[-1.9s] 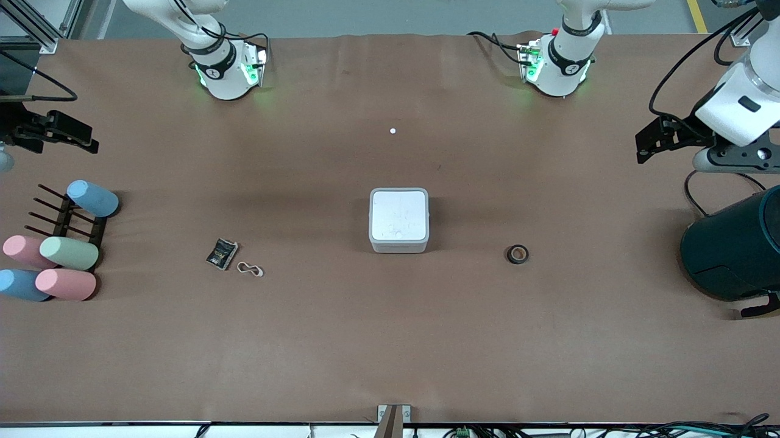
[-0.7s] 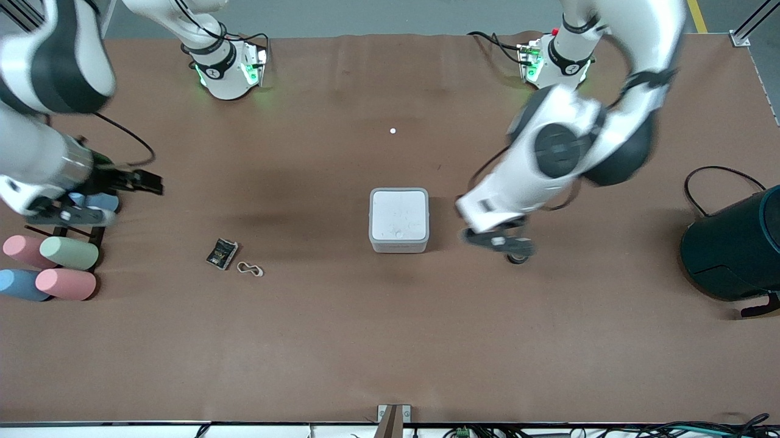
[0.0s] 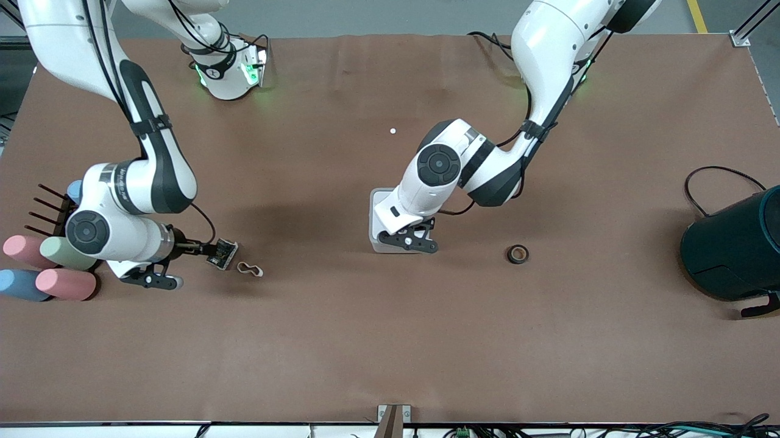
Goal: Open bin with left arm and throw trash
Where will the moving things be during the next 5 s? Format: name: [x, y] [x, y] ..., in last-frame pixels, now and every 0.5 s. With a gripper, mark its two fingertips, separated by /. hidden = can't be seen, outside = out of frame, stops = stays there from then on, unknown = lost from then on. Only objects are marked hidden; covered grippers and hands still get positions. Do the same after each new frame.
small black packet: [222, 254] [222, 254] [222, 254] [222, 253] [222, 249] [275, 246] [341, 238] [377, 227] [386, 223] stops
robot's left gripper: [400, 229]/[400, 229] [398, 232]/[398, 232] [438, 230]/[439, 230] [521, 255]/[537, 259] [506, 254]/[538, 266] [503, 249]/[533, 259] [512, 254]/[530, 260] [511, 251]/[530, 258] [481, 243]/[501, 247] [446, 232]/[465, 234] [417, 220]/[436, 220]
robot's right gripper: [178, 245]/[211, 251] [191, 256]/[221, 267] [200, 253]/[227, 267] [211, 245]/[233, 256] [218, 242]/[229, 247] [271, 239]/[279, 249] [358, 237]/[362, 248] [386, 218]/[391, 228] [386, 211]/[395, 228] [380, 208]/[393, 233] [314, 219]/[329, 247]

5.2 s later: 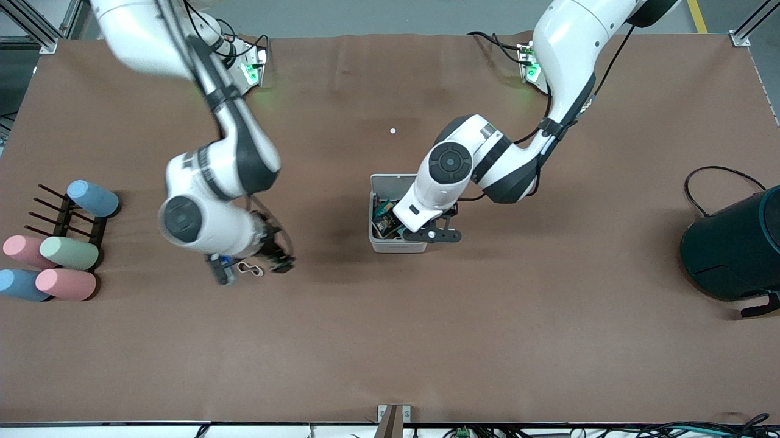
pale twisted rubber band: [250, 269] [250, 269] [250, 269] [251, 269] [256, 267] [294, 249] [339, 229] [383, 208] stops
robot's left gripper: [411, 217]/[430, 218] [410, 218]/[429, 219] [404, 218]/[437, 219] [414, 225]/[449, 224] [474, 235]/[514, 231] [564, 236]/[609, 235] [641, 183]/[695, 182] [657, 153]/[711, 151] [669, 164]/[722, 161] [667, 169]/[720, 166] [665, 175]/[717, 171]
robot's right gripper: [275, 233]/[289, 260] [234, 243]/[248, 269] [242, 252]/[255, 277] [246, 258]/[256, 278] [255, 265]/[256, 266] [306, 252]/[307, 254] [373, 207]/[373, 209] [382, 198]/[383, 201] [377, 190]/[386, 211] [346, 211]/[355, 235] [198, 210]/[214, 234]

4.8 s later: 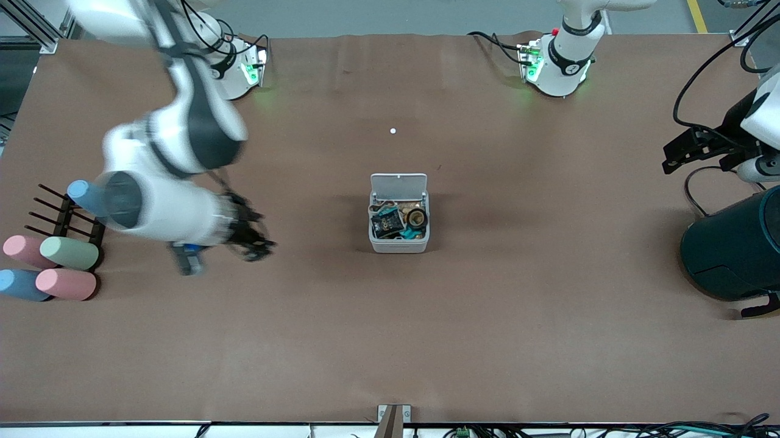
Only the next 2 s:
robot's right gripper: [260, 218]/[272, 244] [122, 187]/[146, 205] [26, 114]/[70, 125] [34, 123]/[83, 128] [30, 133]/[82, 135]

